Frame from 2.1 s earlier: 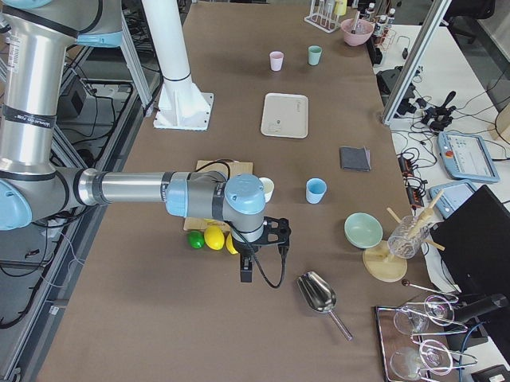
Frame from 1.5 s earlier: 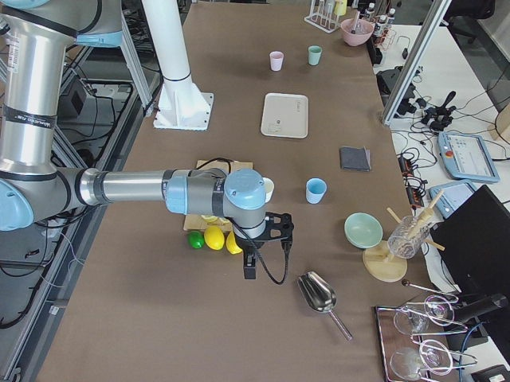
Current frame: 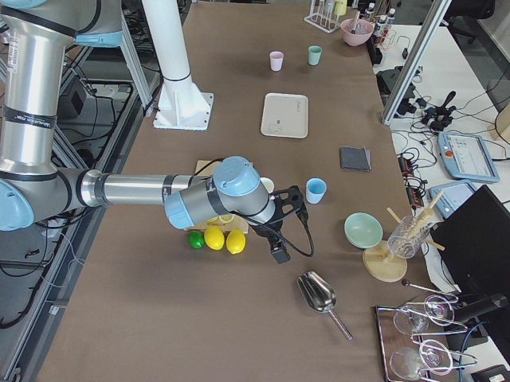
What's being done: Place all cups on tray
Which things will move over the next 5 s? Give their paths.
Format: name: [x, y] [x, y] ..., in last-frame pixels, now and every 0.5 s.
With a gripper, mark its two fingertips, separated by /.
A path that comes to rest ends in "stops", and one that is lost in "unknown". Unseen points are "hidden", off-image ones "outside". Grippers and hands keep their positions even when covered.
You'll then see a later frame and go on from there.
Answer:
green cup: [315, 55] [315, 55] [315, 55] [315, 57] [315, 61] [315, 65] [313, 73] [307, 86] [304, 90] [301, 94] [300, 96]
robot's left gripper: outside outside [316, 24]/[312, 30] [317, 45]/[314, 51] [312, 50]/[311, 53] [314, 54]/[314, 54] [312, 69]/[312, 70] [306, 81]/[306, 81] [300, 89]/[300, 89] [300, 83]/[298, 89] [311, 54]/[308, 61]
robot's right gripper: [279, 230]/[286, 258] [296, 206]/[300, 232] [305, 182]/[307, 205] [306, 179]/[307, 200] [306, 178]/[308, 199] [306, 178]/[307, 200] [306, 182]/[307, 203] [306, 184]/[308, 205] [304, 184]/[306, 205] [307, 179]/[309, 199] [317, 176]/[319, 195]

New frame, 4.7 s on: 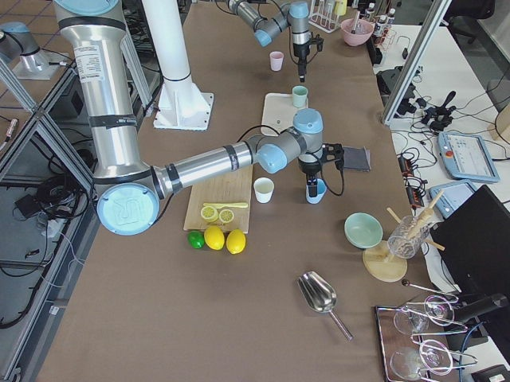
blue cup: [316, 191] [316, 191] [316, 191] [317, 177] [319, 151] [310, 141] [300, 130] [293, 123] [293, 123] [293, 123] hidden
robot's left gripper: [306, 69]/[304, 77] [312, 48]/[309, 56] [312, 47]/[309, 54] [312, 47]/[309, 54] [313, 38]/[309, 45] [308, 28]/[303, 35] [306, 27]/[302, 33] [298, 25]/[294, 31] [281, 38]/[278, 44] [275, 47]/[273, 52] [273, 53]/[272, 55]
robot's right gripper: [313, 175]/[314, 195] [318, 180]/[319, 197] [317, 190]/[318, 201] [318, 187]/[318, 188] [320, 152]/[320, 153] [304, 126]/[303, 126] [293, 122]/[293, 123] [305, 110]/[301, 123] [318, 108]/[315, 125] [314, 123]/[314, 141] [308, 139]/[309, 158]

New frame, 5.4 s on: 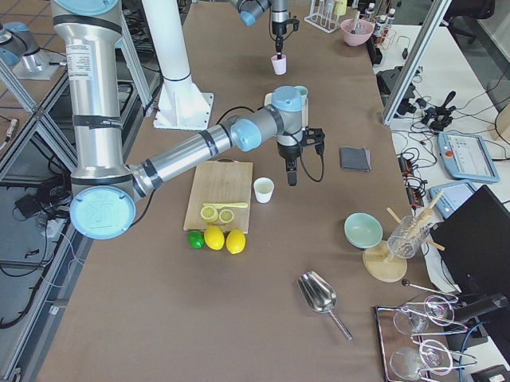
pink cup: [279, 64] [278, 77] [278, 84] [277, 90] stops
cream white cup: [264, 190] [264, 190] [264, 190] [264, 190] [264, 190] [265, 186] [272, 168] [273, 145] [272, 118] stops
robot's left gripper: [278, 58]/[278, 58] [276, 74]/[276, 74] [275, 84]/[275, 85] [282, 72]/[281, 79] [294, 55]/[292, 63] [296, 53]/[294, 61] [297, 52]/[295, 60] [304, 39]/[301, 48] [311, 28]/[306, 36] stops
robot's right gripper: [292, 163]/[294, 183] [278, 184]/[279, 206] [276, 186]/[276, 207] [272, 181]/[271, 202] [264, 182]/[263, 200] [260, 193]/[260, 196] [267, 179]/[267, 180] [276, 140]/[276, 141] [269, 117]/[268, 118] [269, 115]/[268, 117] [279, 105]/[276, 118]

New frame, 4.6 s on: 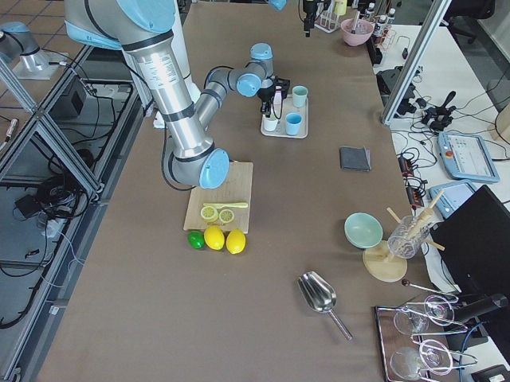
robot's left gripper: [311, 27]/[306, 36] [309, 23]/[306, 31] outside/[300, 5] outside outside outside stops
robot's right gripper: [270, 114]/[269, 117] [283, 105]/[280, 119] [303, 122]/[302, 137] [313, 164]/[318, 183] [289, 224]/[292, 251] [266, 249]/[265, 278] [258, 260]/[256, 290] [256, 262]/[255, 293] [256, 262]/[256, 293] stops

